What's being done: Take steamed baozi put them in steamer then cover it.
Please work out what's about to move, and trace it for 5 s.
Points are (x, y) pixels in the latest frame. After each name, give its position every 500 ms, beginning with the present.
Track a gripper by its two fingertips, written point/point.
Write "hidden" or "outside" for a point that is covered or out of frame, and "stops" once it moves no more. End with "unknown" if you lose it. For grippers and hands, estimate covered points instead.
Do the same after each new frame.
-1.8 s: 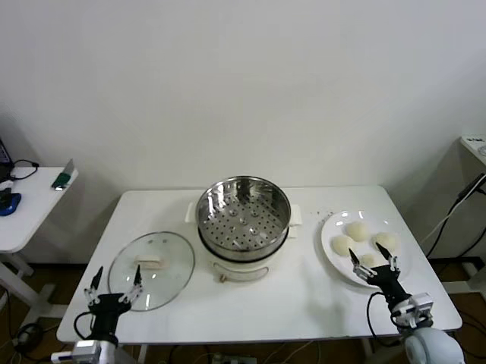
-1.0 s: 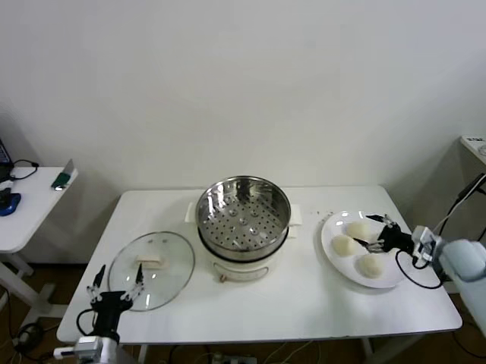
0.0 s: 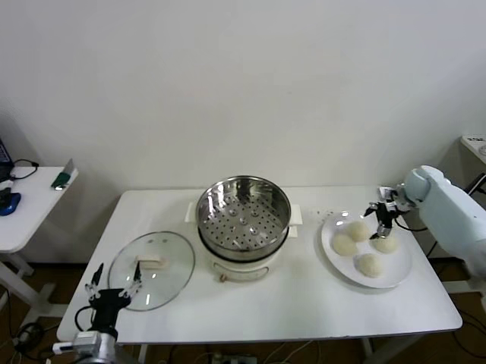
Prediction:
white baozi: (358, 231) (358, 231) (358, 231) (358, 231) (356, 224) (333, 185) (282, 163) (261, 181) (245, 196) (245, 200) (245, 202)
robot's left gripper: (101, 263)/(137, 261) (102, 264)/(137, 262) (104, 264)/(139, 262) (103, 265)/(138, 263) (99, 267)/(135, 265) (94, 270)/(131, 266) (95, 267)/(132, 263) (95, 266)/(131, 262) (94, 270)/(131, 267) stops
robot's right gripper: (366, 217)/(371, 240) (360, 219)/(366, 242) (359, 222)/(366, 243) (360, 223)/(366, 242) (356, 210)/(363, 228) (321, 168)/(334, 185) (265, 159)/(286, 171) (238, 181)/(261, 186) (236, 199)/(259, 201) (236, 197)/(262, 199) (249, 169)/(274, 180)

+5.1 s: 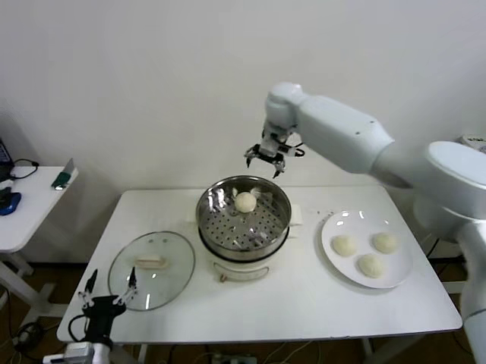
white baozi: (343, 245) (343, 245) (343, 245) (343, 245) (343, 245) (342, 243) (336, 225) (310, 180) (255, 178) (225, 206) (222, 220)
robot's left gripper: (95, 269)/(132, 266) (95, 270)/(132, 267) (91, 273)/(128, 270) (92, 275)/(129, 273) (92, 277)/(129, 275) (92, 279)/(129, 277) (93, 280)/(130, 278) (105, 276)/(141, 275) (108, 280)/(144, 279) (102, 280)/(139, 279) (103, 277)/(140, 276)
robot's right gripper: (263, 164)/(286, 179) (320, 185)/(331, 208) (341, 217)/(349, 240) (346, 231)/(354, 253) (345, 236)/(352, 258) (344, 236)/(351, 256) (339, 213)/(344, 232) (306, 166)/(312, 186) (249, 172)/(254, 193) (224, 202)/(229, 222) (224, 211)/(231, 233)

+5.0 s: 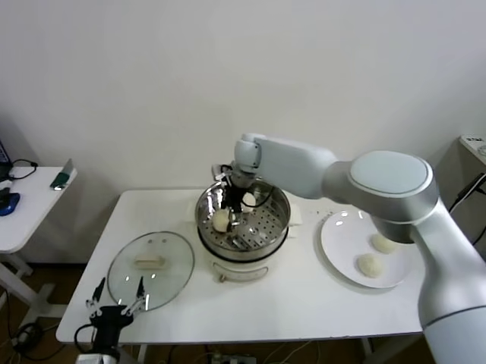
white baozi: (371, 265) (371, 265) (371, 265) (371, 265) (371, 265) (370, 264) (369, 264) (358, 230) (313, 187) (267, 209) (250, 232)
robot's right gripper: (225, 211)/(231, 232) (233, 200)/(240, 223) (282, 185)/(290, 209) (341, 223)/(350, 248) (366, 251)/(376, 276) (369, 255)/(379, 280) (366, 256)/(375, 276) (348, 217)/(364, 234) (296, 186)/(320, 196) (253, 214)/(279, 216) (236, 241)/(261, 239)

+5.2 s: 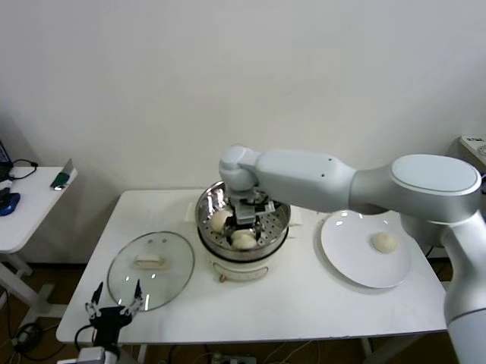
white baozi: (384, 242) (384, 242) (384, 242) (384, 242) (384, 242) (384, 242) (384, 242) (378, 231) (363, 207) (338, 200) (305, 204)
robot's left gripper: (101, 282)/(137, 279) (102, 280)/(137, 277) (102, 276)/(138, 274) (102, 276)/(138, 274) (102, 280)/(138, 278) (105, 279)/(141, 278) (104, 282)/(140, 281) (103, 284)/(139, 282) (103, 284)/(139, 282) (111, 279)/(147, 278) (114, 274)/(150, 274)
robot's right gripper: (233, 245)/(260, 242) (233, 231)/(262, 230) (264, 190)/(290, 203) (333, 194)/(349, 216) (372, 218)/(385, 242) (383, 229)/(393, 253) (384, 232)/(394, 254) (384, 233)/(392, 252) (369, 208)/(375, 226) (324, 159)/(328, 178) (277, 167)/(280, 187)

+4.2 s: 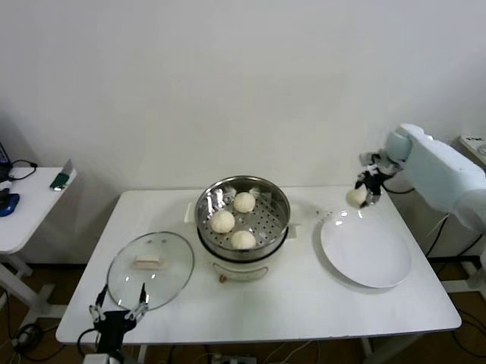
white baozi: (358, 197) (325, 201) (292, 205) (265, 212) (264, 219) stops
robot's left gripper: (106, 283)/(142, 282) (113, 275)/(149, 275) (114, 274)/(150, 274) (112, 276)/(148, 276) (111, 278)/(147, 277) (109, 280)/(146, 279) (106, 278)/(143, 278) (104, 270)/(142, 270) (102, 260)/(139, 265) (121, 251)/(144, 267) (144, 254)/(152, 273)
robot's right gripper: (355, 187)/(360, 205) (299, 153)/(302, 172) (272, 181)/(276, 201) (269, 203)/(273, 222) (267, 206)/(272, 229) (272, 195)/(276, 218) (274, 171)/(273, 197) (283, 156)/(270, 180) (312, 160)/(291, 177) (357, 190)/(332, 199) (377, 215)/(351, 221)

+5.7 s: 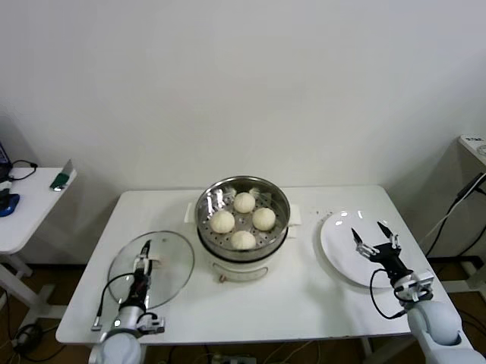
glass lid with cream handle: (151, 270) (151, 270) (151, 269) (145, 269) (124, 263) (133, 251) (161, 233) (191, 221) (225, 214) (244, 213) (242, 215)
robot's left gripper: (150, 242)/(152, 259) (148, 238)/(150, 255) (152, 242)/(153, 251) (150, 245)/(150, 247) (131, 237)/(132, 238) (105, 219)/(106, 221) (141, 200)/(142, 202) (194, 188)/(195, 190) (232, 178)/(233, 180) (247, 183)/(247, 185) (246, 183)/(246, 185)
robot's right gripper: (379, 224)/(352, 230) (375, 227)/(349, 233) (374, 231)/(348, 237) (374, 230)/(349, 237) (376, 227)/(351, 235) (371, 222)/(346, 230) (359, 218)/(335, 227) (359, 216)/(335, 225) (365, 217)/(341, 225) stops

